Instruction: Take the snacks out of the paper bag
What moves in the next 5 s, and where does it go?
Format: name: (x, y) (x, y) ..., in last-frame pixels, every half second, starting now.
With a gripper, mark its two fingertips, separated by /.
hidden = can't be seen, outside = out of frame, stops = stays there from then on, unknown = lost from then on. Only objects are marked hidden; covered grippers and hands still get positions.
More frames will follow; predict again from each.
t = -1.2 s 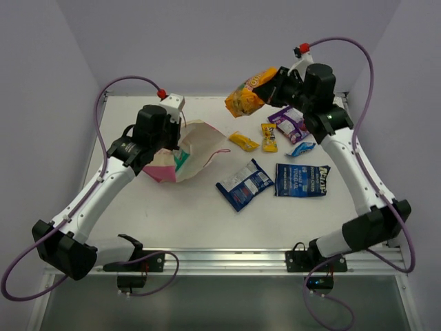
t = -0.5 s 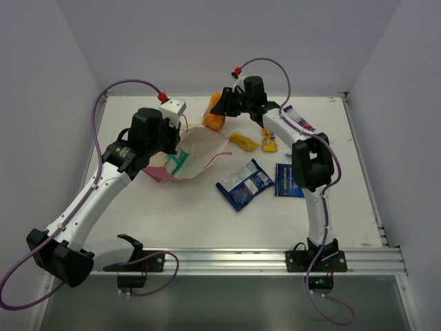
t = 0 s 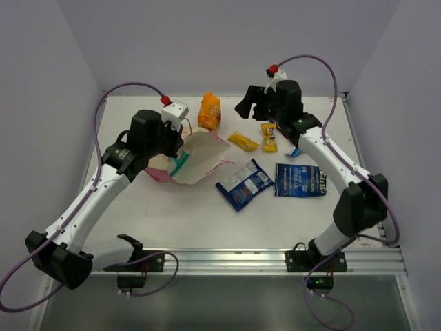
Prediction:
pink and cream paper bag: (185, 156) (188, 166) (189, 172) (187, 170) (185, 167) (182, 166) (178, 166) (175, 168) (172, 163) (166, 162) (166, 160)
teal candy packet: (178, 163) (178, 165) hidden (187, 171) (191, 169) hidden hidden (194, 161) (223, 148) (305, 132) (330, 138)
robot's left gripper: (182, 143)/(182, 143) (188, 152)/(188, 152) (196, 168)/(196, 168) (196, 164)/(196, 164) (196, 152)/(196, 152) (196, 151)/(196, 151) (198, 152)/(198, 152) (193, 150)/(193, 150) (182, 148)/(182, 148) (175, 147)/(175, 147) (175, 147)/(175, 147)
robot's right gripper: (236, 107)/(252, 107) (198, 161)/(211, 155) (200, 176)/(211, 172) (210, 168)/(222, 165) (198, 173)/(210, 175) (191, 164)/(203, 170) (185, 171)/(192, 174) (193, 171)/(193, 171) (224, 146)/(224, 146) (308, 123)/(308, 123) (342, 116)/(342, 116)

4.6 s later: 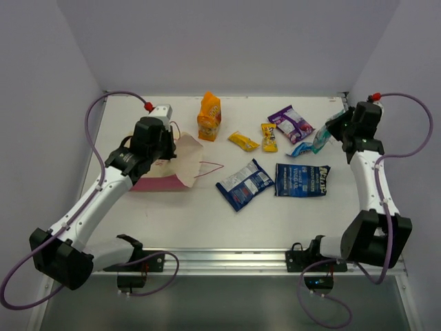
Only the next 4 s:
pink and cream paper bag: (165, 162) (166, 159) (167, 157) (169, 141) (171, 127) (171, 128) (172, 129) stops
teal candy packet: (327, 132) (331, 140) (336, 148) stops
robot's left gripper: (174, 147)/(174, 147) (176, 148)/(176, 148) (175, 142)/(175, 142) (164, 119)/(164, 119) (144, 116)/(144, 116) (124, 127)/(130, 121) (112, 120)/(128, 108) (92, 99)/(116, 88) (67, 97)/(104, 91)
robot's right gripper: (329, 122)/(329, 122) (344, 119)/(347, 125) (346, 128)/(356, 148) (336, 115)/(348, 130) (329, 115)/(343, 129) (319, 116)/(336, 126) (318, 114)/(338, 123) (344, 101)/(374, 108) (383, 135)/(429, 138)

